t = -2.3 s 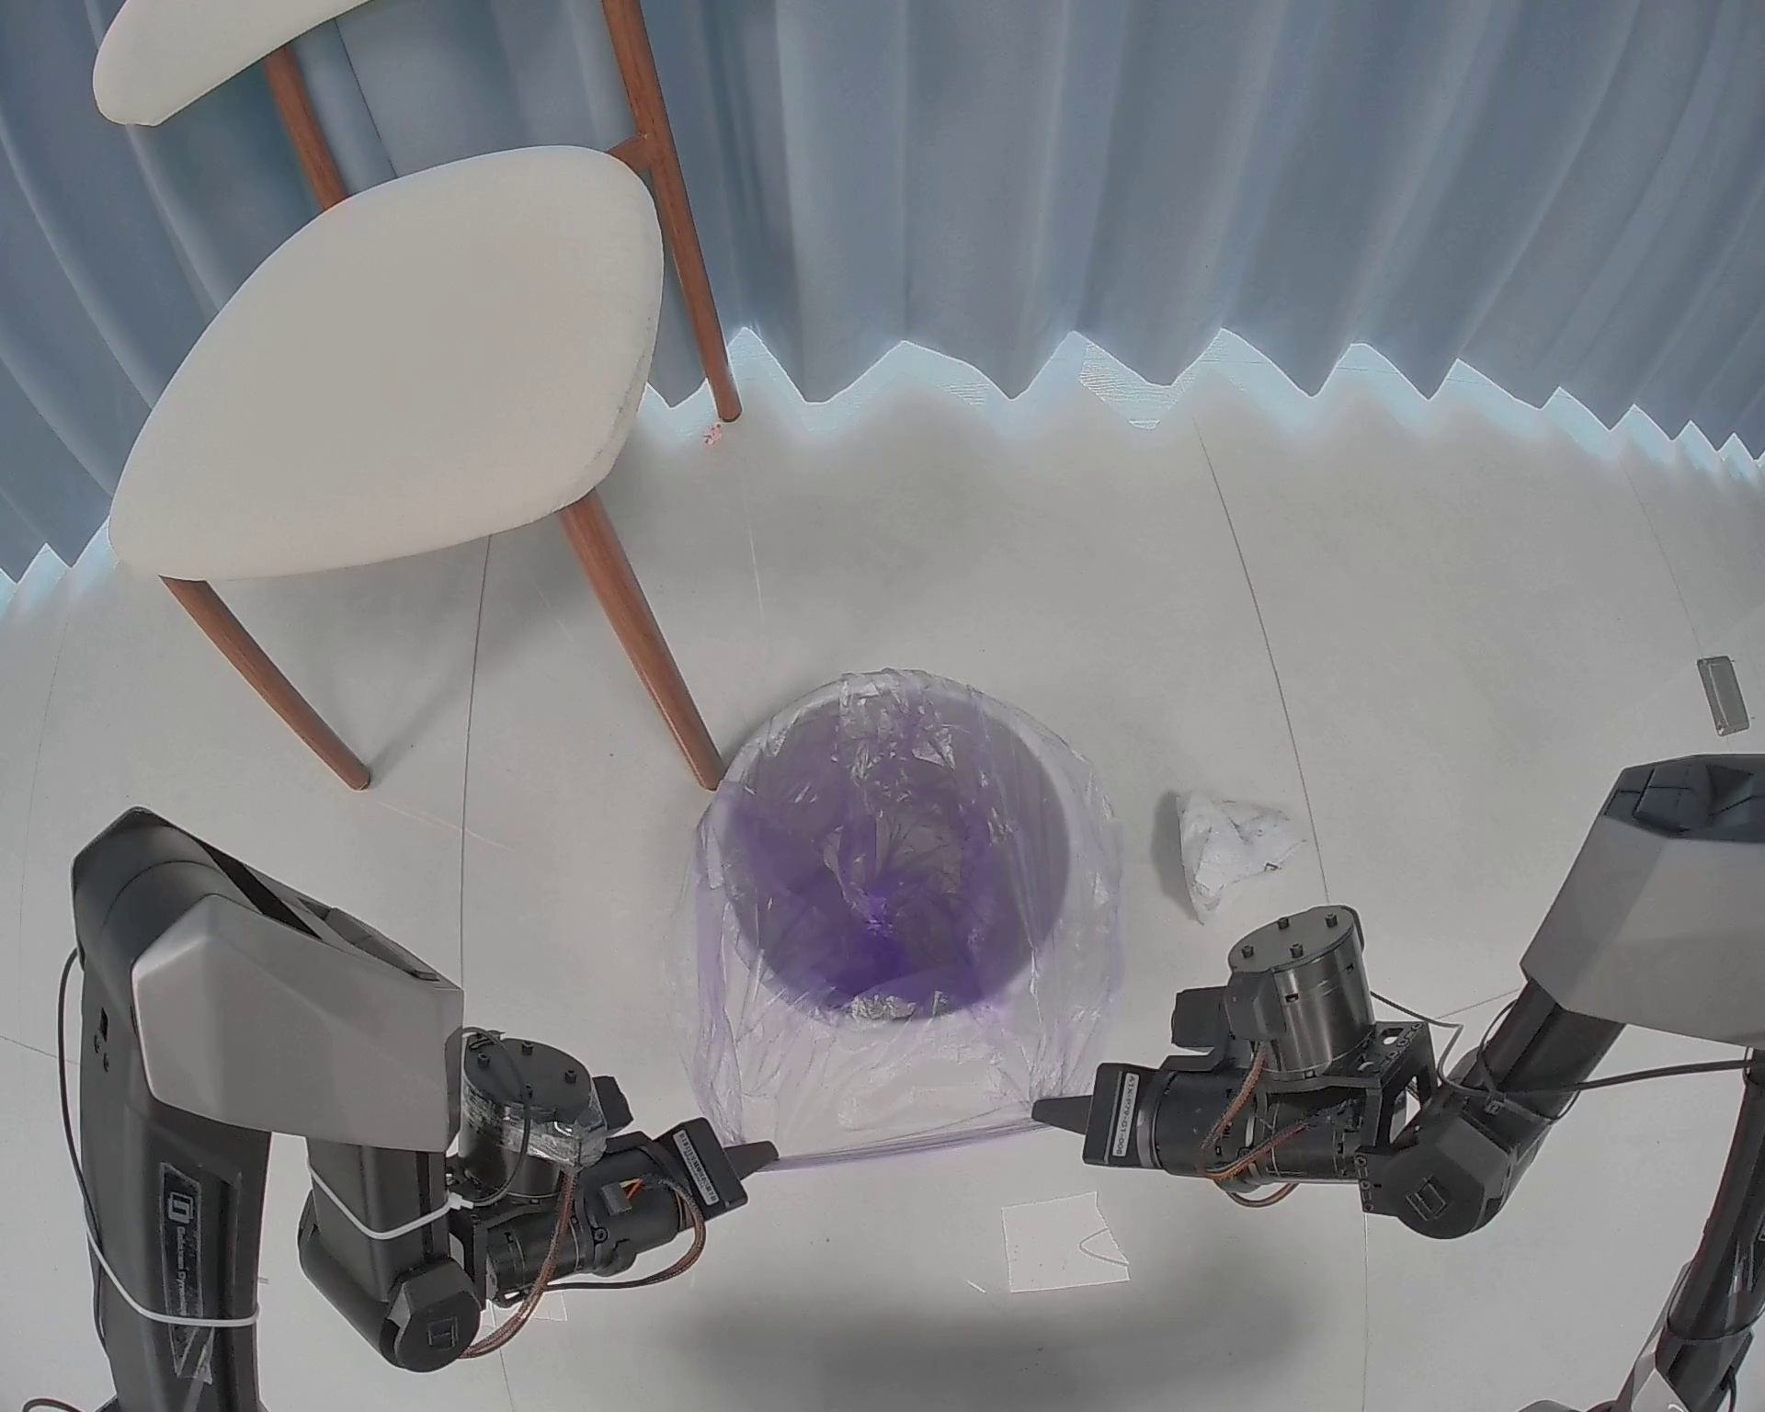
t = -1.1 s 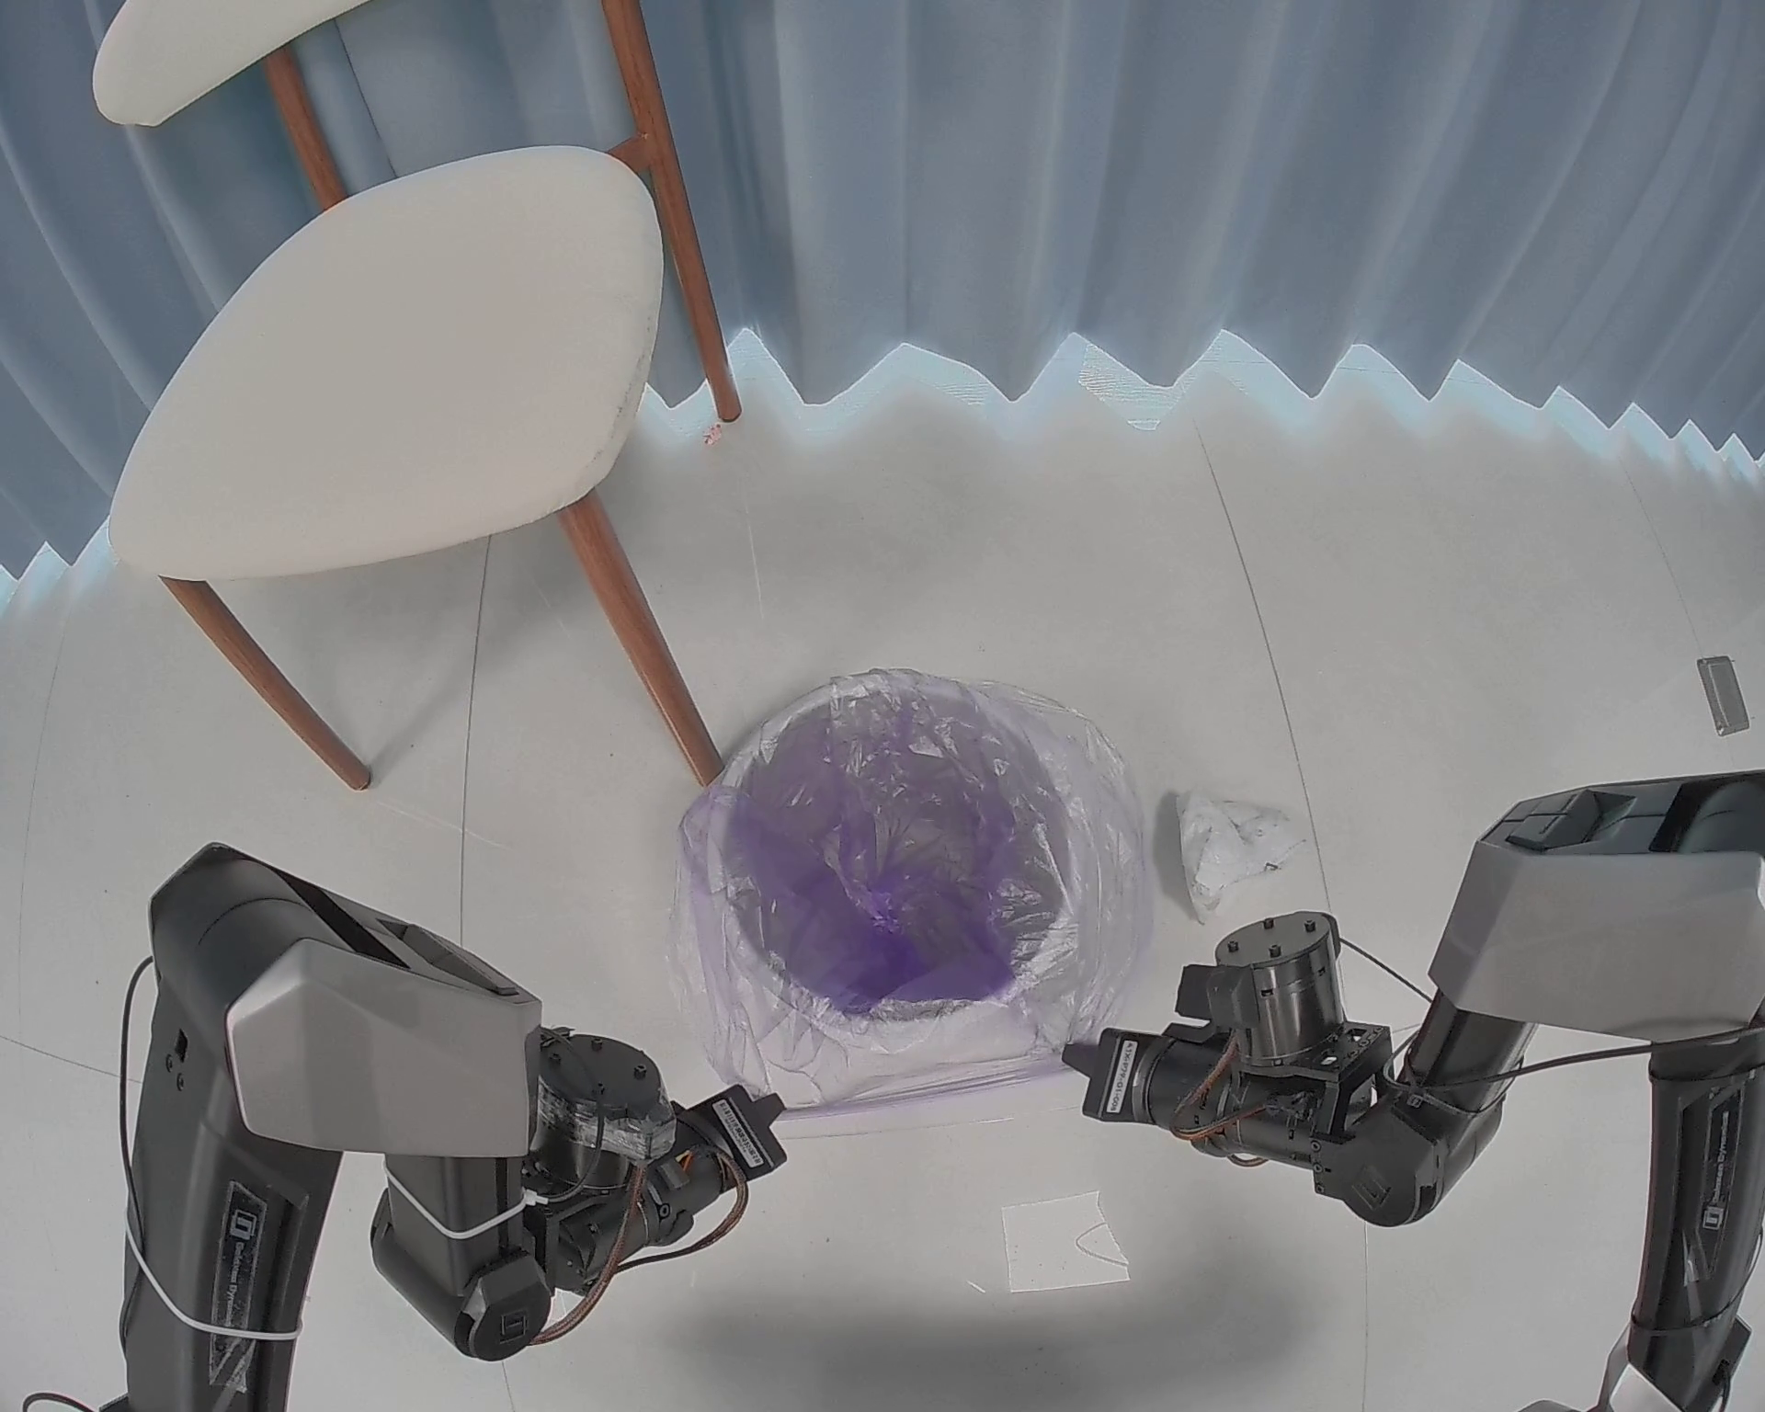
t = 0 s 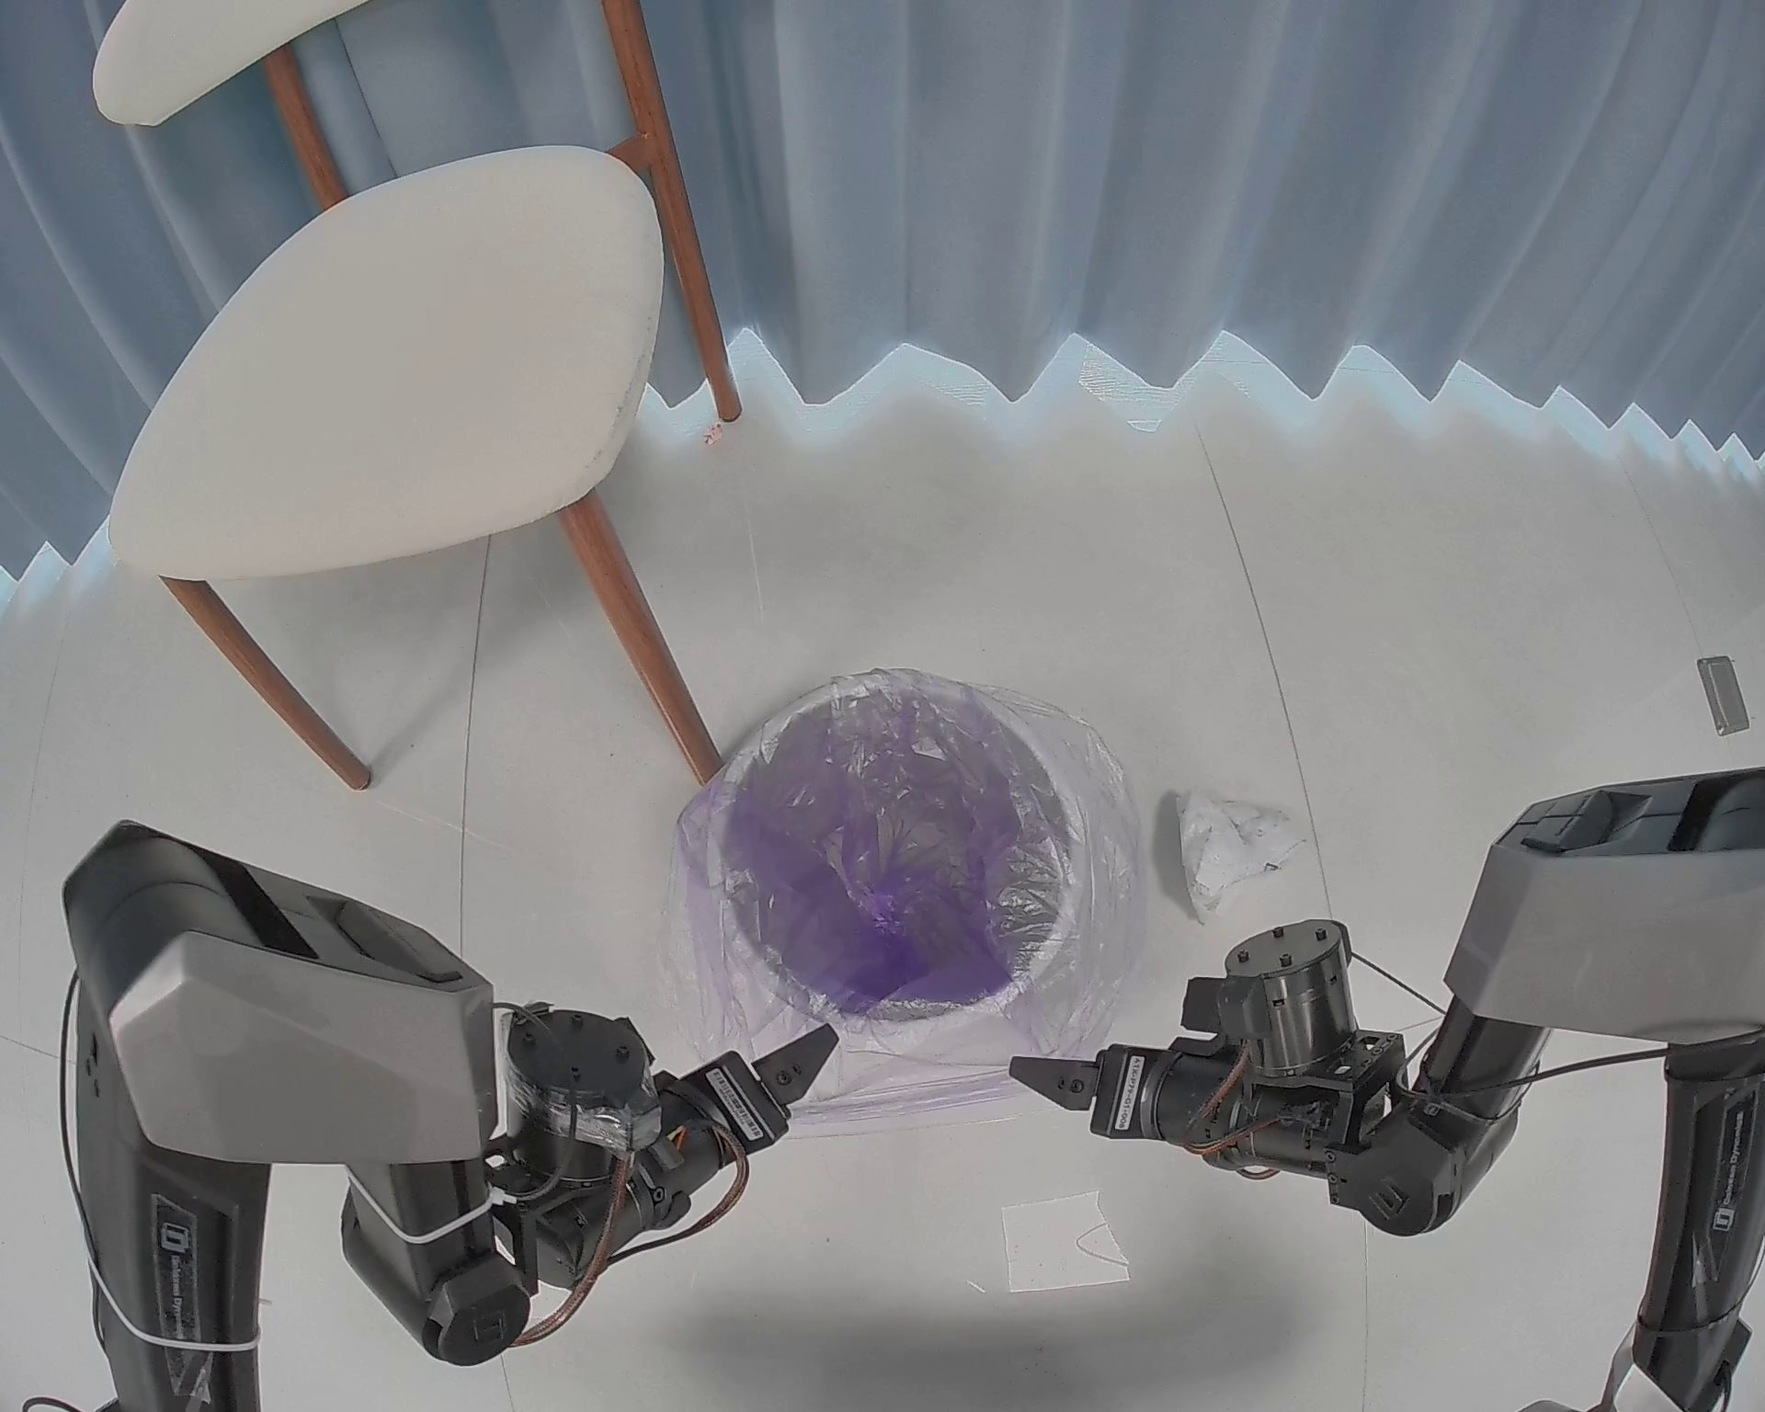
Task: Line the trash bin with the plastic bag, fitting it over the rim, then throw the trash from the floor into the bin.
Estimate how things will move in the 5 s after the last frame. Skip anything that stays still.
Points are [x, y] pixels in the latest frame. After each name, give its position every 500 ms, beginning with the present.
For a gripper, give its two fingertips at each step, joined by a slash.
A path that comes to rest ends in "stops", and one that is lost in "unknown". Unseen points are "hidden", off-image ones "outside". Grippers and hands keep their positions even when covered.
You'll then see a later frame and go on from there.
purple plastic bag: [907, 896] [905, 891] [902, 891] [899, 891] [899, 891] [890, 891] [832, 895] [741, 901] stops
crumpled white paper: [1233, 849] [1233, 849] [1233, 849] [1233, 849] [1233, 849] [1227, 851] [1185, 857] [1113, 864] stops
robot's left gripper: [723, 1090]/[825, 1038] [678, 957]/[776, 890] [632, 825]/[743, 770] [578, 651]/[584, 496] [545, 677]/[548, 540] [563, 703]/[563, 565] [549, 688]/[545, 550] [572, 727]/[592, 615] [575, 747]/[606, 649] [585, 762]/[622, 667] [594, 778]/[637, 686]
robot's right gripper: [1023, 1072]/[1130, 1080] [1026, 1105]/[1135, 1107] [1024, 1147]/[1133, 1145] [1080, 991]/[1170, 1037] [1136, 859]/[1216, 932] [1138, 874]/[1221, 935] [1130, 875]/[1216, 925] [1057, 874]/[1152, 905] [981, 897]/[1073, 918] [984, 876]/[1070, 900] [984, 891]/[1068, 912]

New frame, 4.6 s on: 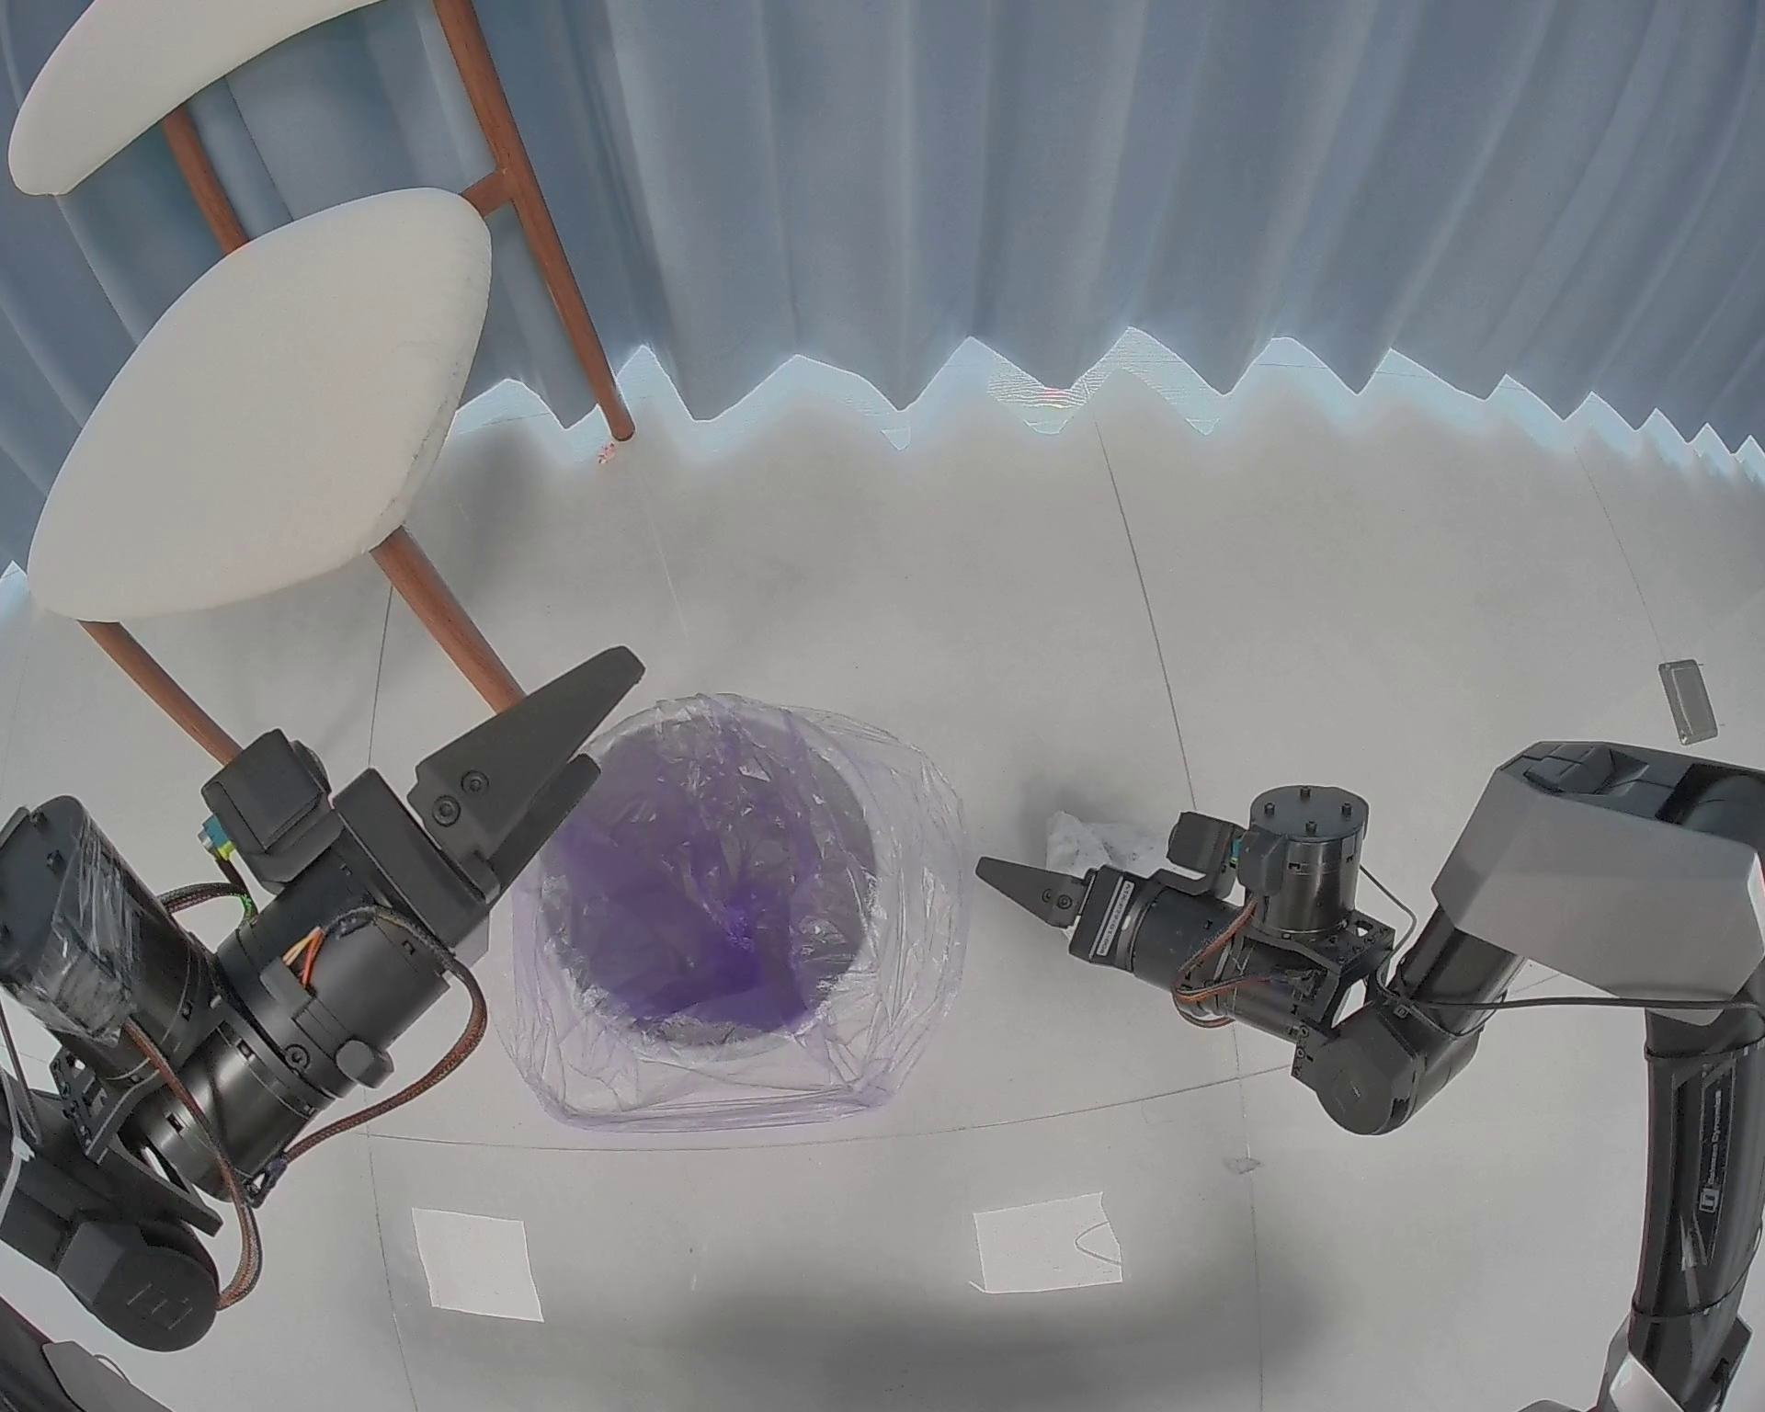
robot's left gripper: [587, 766]/[625, 672] [599, 785]/[645, 695] [618, 808]/[671, 723] [630, 821]/[686, 739] [634, 828]/[693, 748] [636, 838]/[695, 759] [639, 846]/[706, 776] [489, 884]/[553, 816] [381, 1026]/[430, 970] [425, 1068]/[476, 1032] [498, 1014]/[528, 985]
robot's right gripper: [988, 874]/[1072, 898] [980, 891]/[1063, 911] [931, 872]/[1014, 889] [928, 870]/[979, 881] [962, 890]/[966, 891] [994, 886]/[999, 887] [989, 874]/[1064, 903] [1091, 820]/[1160, 858] [1141, 761]/[1201, 802] [1159, 738]/[1216, 781] [1164, 734]/[1220, 779]

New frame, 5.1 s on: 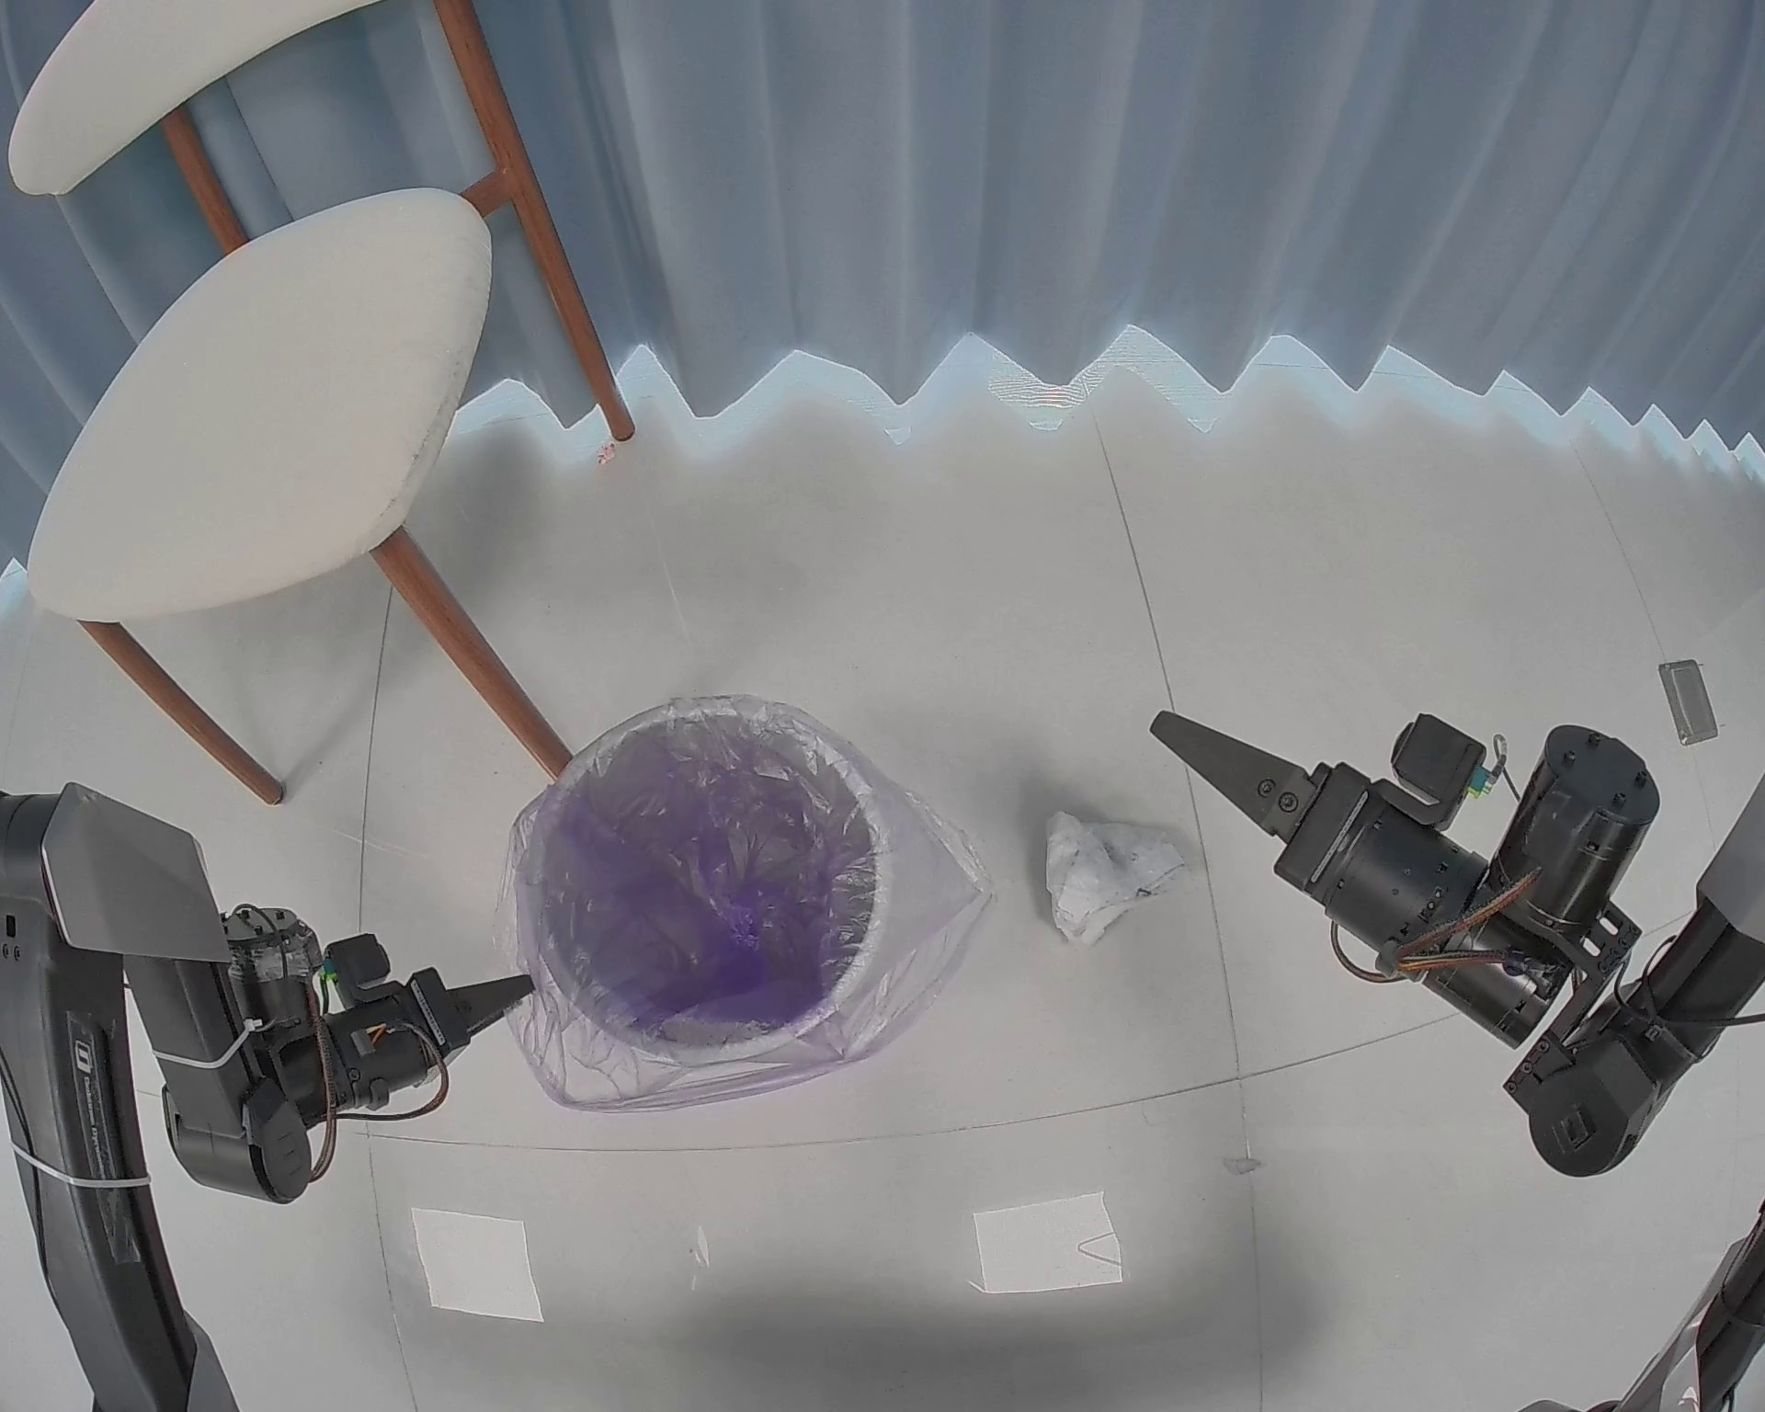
purple plastic bag: [736, 905] [736, 898] [737, 894] [738, 894] [739, 894] [739, 894] [728, 894] [671, 895] [613, 896] [574, 913] [562, 956]
crumpled white paper: [1109, 871] [1109, 871] [1109, 871] [1109, 871] [1109, 871] [1109, 871] [1099, 872] [1048, 875] [998, 878] [964, 895] [952, 932]
robot's left gripper: [515, 999]/[527, 987] [531, 999]/[533, 997] [519, 975]/[522, 973] [542, 993]/[549, 989] [475, 1014]/[546, 972] [376, 781]/[424, 711] [401, 384]/[378, 268] [320, 356]/[269, 264] [286, 376]/[220, 298] [291, 502]/[220, 430] [229, 464]/[154, 395]
robot's right gripper: [1166, 734]/[1222, 778] [1164, 737]/[1221, 781] [1161, 743]/[1217, 784] [1152, 765]/[1210, 804] [1152, 766]/[1211, 805] [1150, 775]/[1210, 813] [1138, 827]/[1208, 864] [1074, 847]/[1177, 867] [993, 924]/[1105, 928] [985, 942]/[1094, 949] [942, 957]/[1049, 964]

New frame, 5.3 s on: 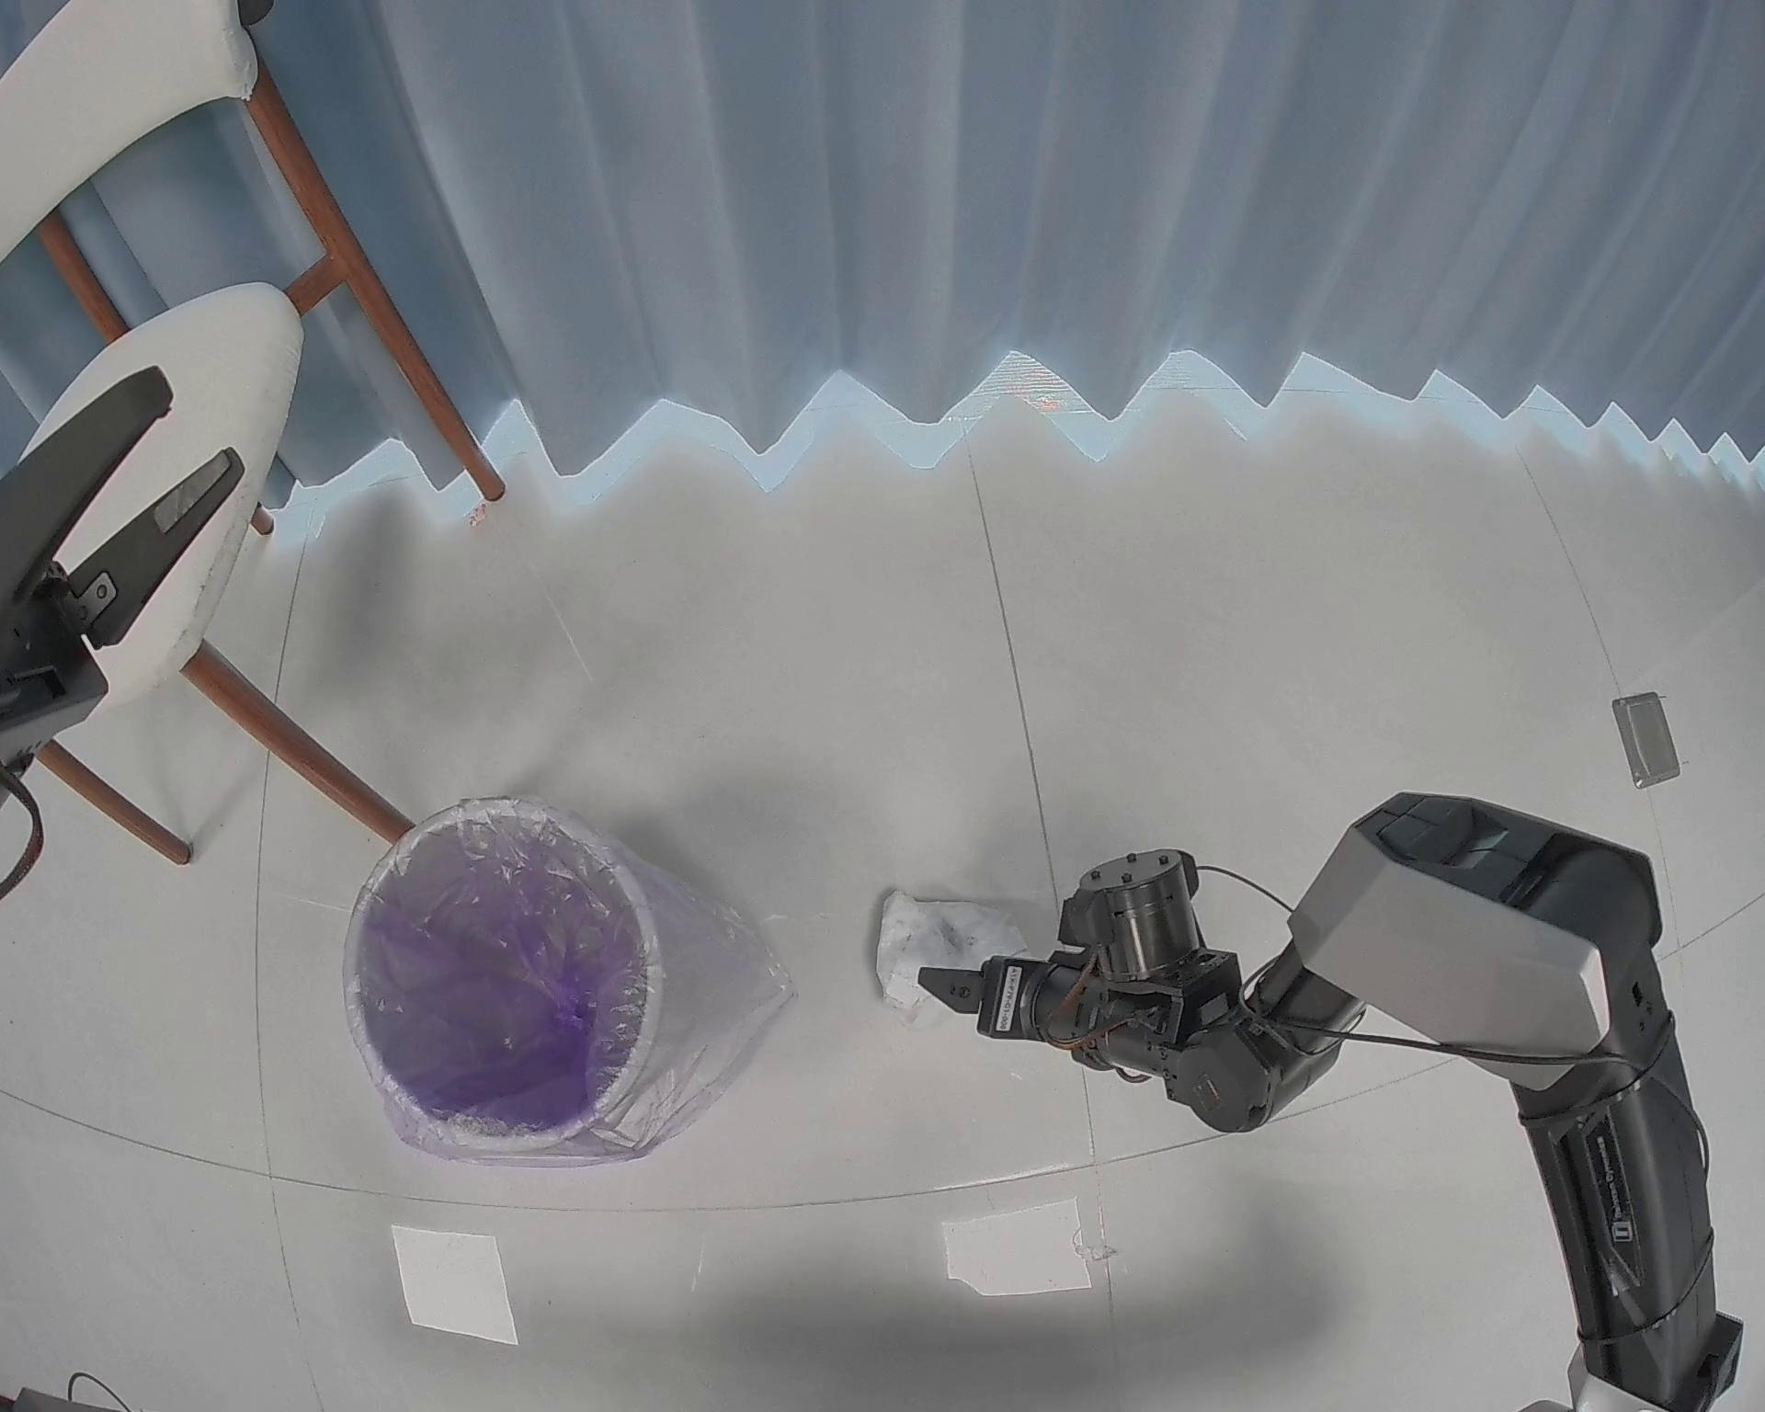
crumpled white paper: [946, 954] [946, 955] [944, 957] [935, 960] [935, 961] [935, 962] [948, 961] [969, 958] [994, 938] [1014, 855] [1071, 830]
robot's left gripper: [225, 457]/[148, 389] [236, 464]/[153, 399] [246, 479]/[156, 418] [248, 483]/[156, 423] [249, 484]/[156, 423] [244, 480]/[148, 421] [254, 493]/[150, 438] [259, 498]/[153, 444] [264, 505]/[157, 451] [275, 510]/[159, 460] [292, 519]/[164, 472]
robot's right gripper: [929, 979]/[1033, 987] [914, 963]/[1015, 976] [902, 945]/[1001, 965] [884, 973]/[987, 964] [852, 994]/[958, 973] [842, 1001]/[948, 980] [870, 970]/[975, 958] [902, 1000]/[1005, 988] [962, 967]/[979, 967] [966, 900]/[984, 902] [1027, 878]/[1046, 879]

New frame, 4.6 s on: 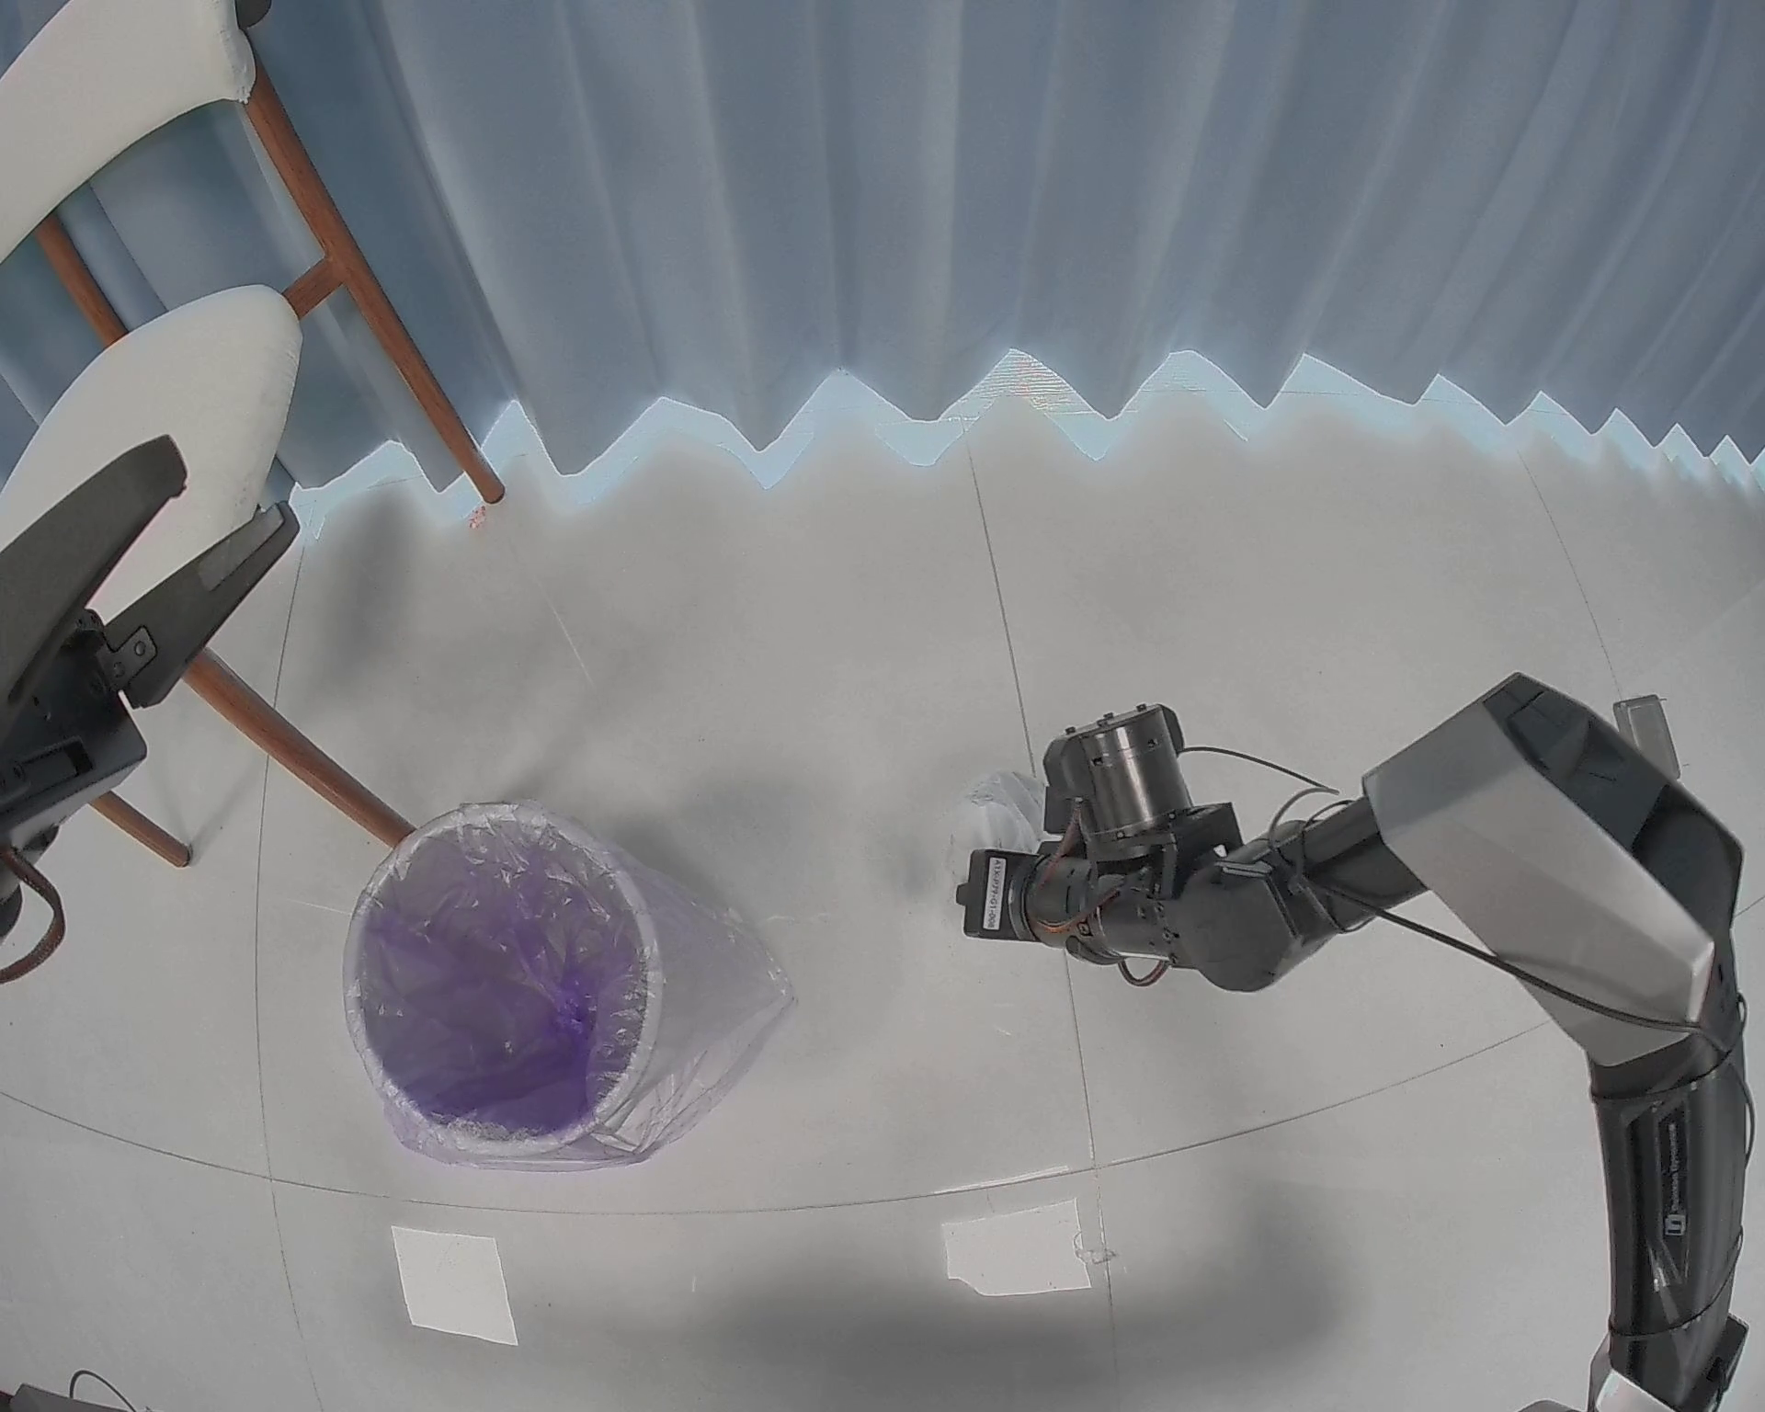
purple plastic bag: [554, 985] [554, 985] [557, 983] [604, 985] [713, 992] [822, 1000] [959, 1001] [1038, 1012] stops
crumpled white paper: [1018, 838] [1086, 827] [1120, 826] [1092, 848] [1065, 877] [1037, 907] [1027, 948] [1055, 977] [1062, 986] [1000, 998] [978, 999]
robot's left gripper: [280, 513]/[160, 465] [294, 519]/[166, 472] [327, 575]/[216, 537] [359, 612]/[268, 576] [394, 625]/[324, 581] [409, 640]/[358, 627] [427, 655]/[382, 654] [439, 663]/[399, 664] [446, 671]/[405, 676] [445, 670]/[404, 676] [434, 659]/[389, 674]
robot's right gripper: [974, 901]/[993, 902] [1042, 855]/[1060, 856] [1082, 887]/[1101, 878] [1062, 873]/[1081, 865] [1033, 859]/[1054, 853] [995, 951]/[1016, 942] [989, 1003]/[1009, 993] [1028, 1034]/[1048, 1026] [1030, 1040]/[1050, 1032] [976, 1060]/[1096, 1010] [990, 1008]/[1112, 963]

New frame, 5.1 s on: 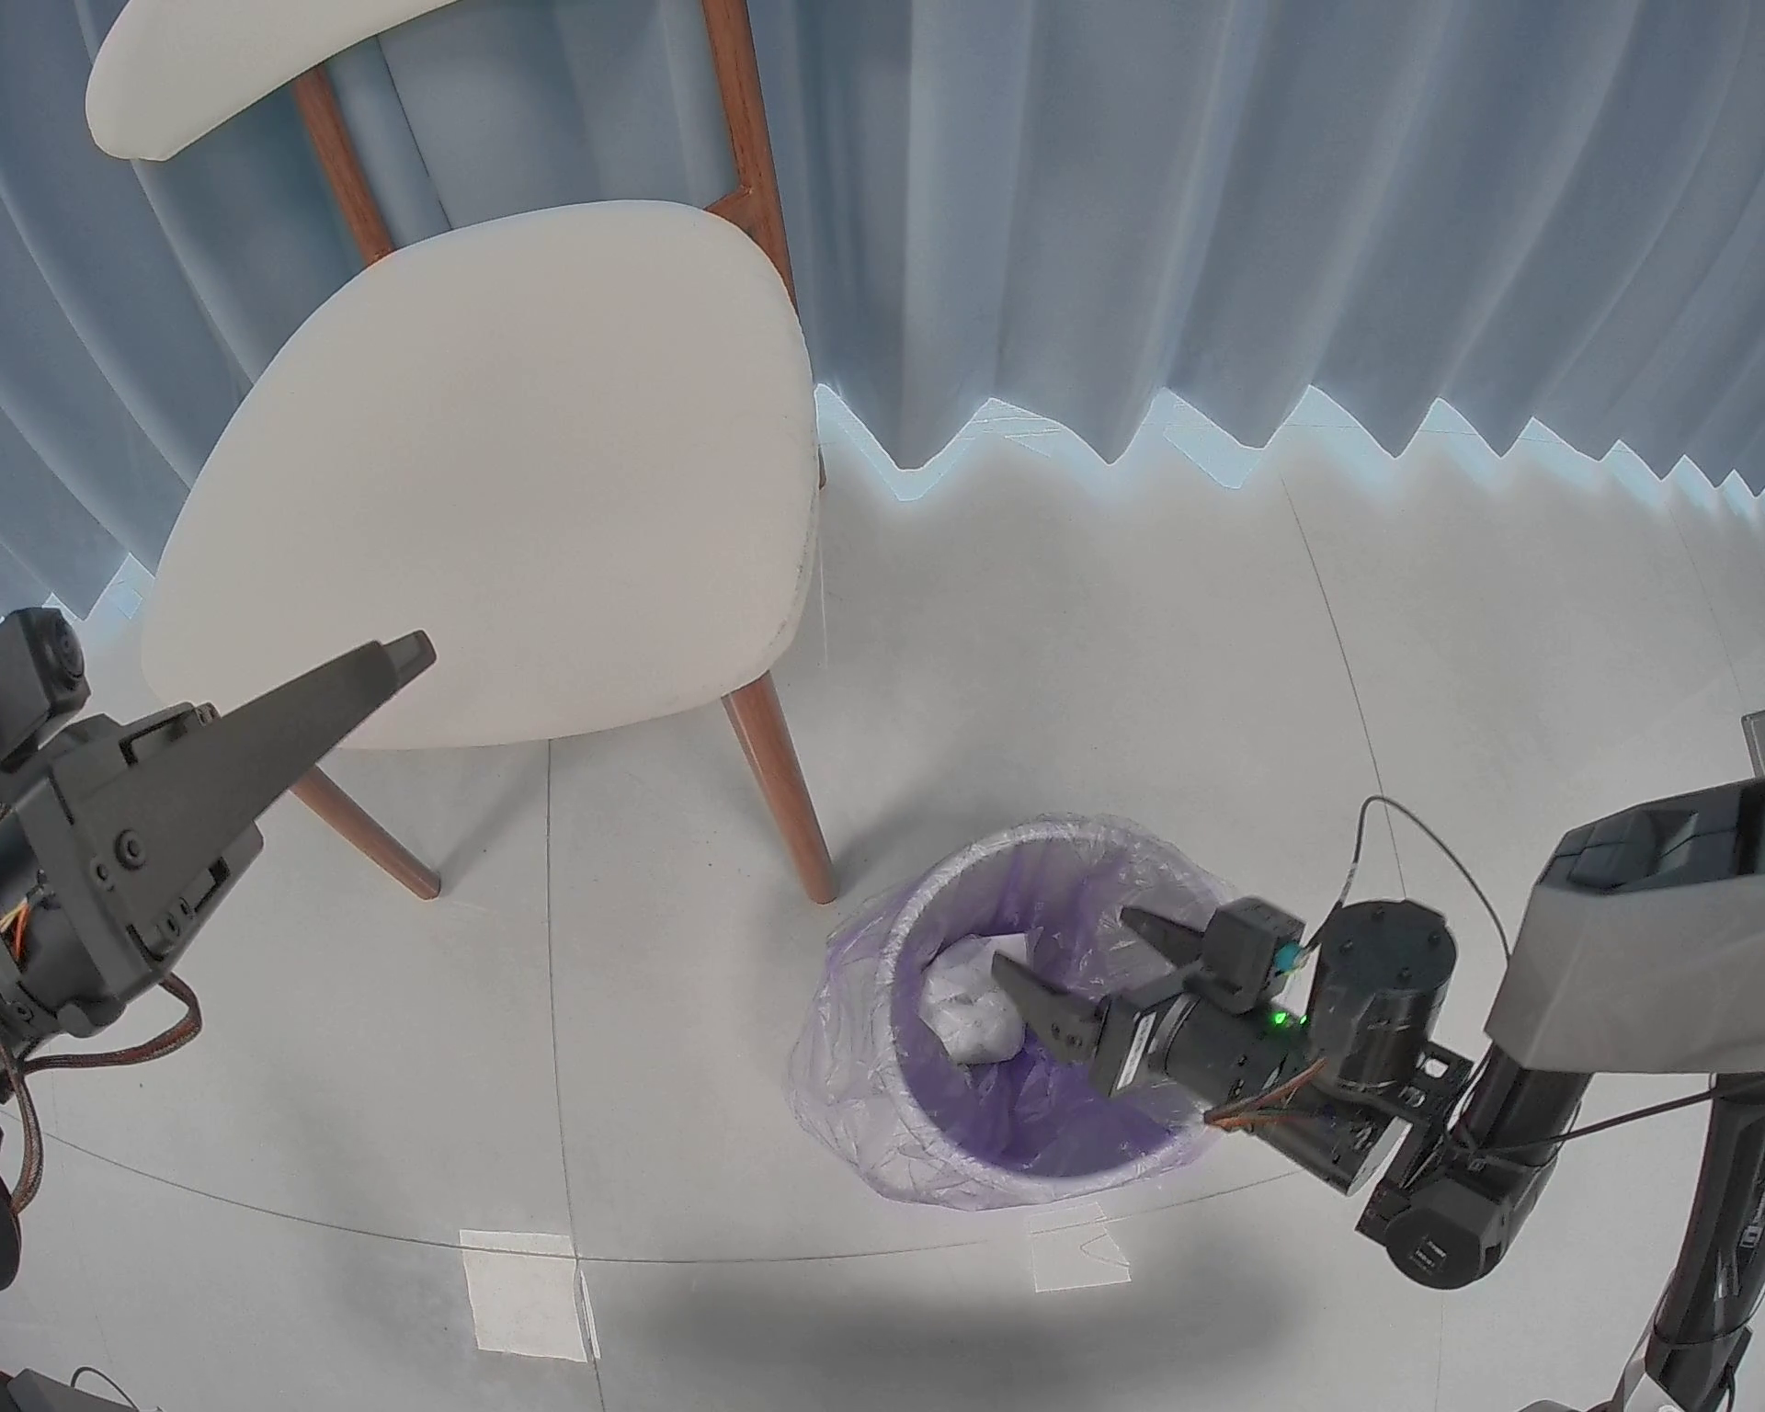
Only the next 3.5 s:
robot's left gripper: [413, 640]/[365, 670] [140, 808]/[27, 1010] [148, 1160]/[205, 1337] [88, 1160]/[198, 1226] [37, 1162]/[166, 1217] [43, 1171]/[157, 1212] [53, 1171]/[174, 1224] [68, 1173]/[195, 1241]
robot's right gripper: [1010, 957]/[1134, 916] [1304, 604]/[1415, 619] [1639, 729]/[1701, 743] [1675, 1073]/[1750, 1029] [1684, 1152]/outside [1669, 1174]/[1761, 1119] stops

